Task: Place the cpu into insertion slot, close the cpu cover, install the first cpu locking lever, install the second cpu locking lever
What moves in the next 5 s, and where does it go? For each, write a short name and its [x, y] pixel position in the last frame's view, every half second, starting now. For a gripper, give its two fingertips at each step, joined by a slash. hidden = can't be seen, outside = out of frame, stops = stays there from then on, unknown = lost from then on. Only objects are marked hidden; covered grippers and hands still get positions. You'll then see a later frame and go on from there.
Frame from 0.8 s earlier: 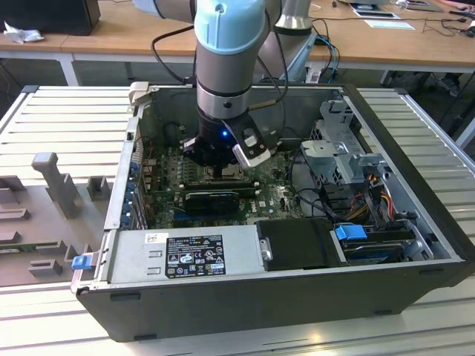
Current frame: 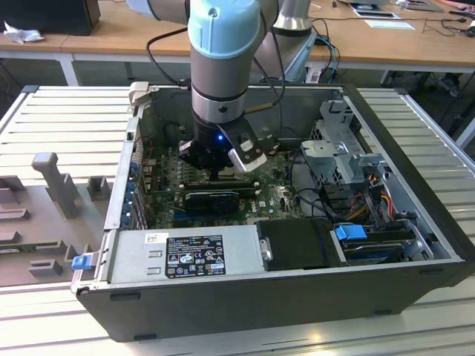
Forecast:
gripper: [213, 178]/[213, 178] [209, 178]/[209, 178] [208, 180]/[208, 180] [206, 181]/[206, 181] [206, 181]/[206, 181] [204, 181]/[204, 181] [204, 180]/[204, 180] [203, 179]/[203, 179] [203, 176]/[203, 176] [203, 172]/[202, 172] [203, 171]/[202, 171]

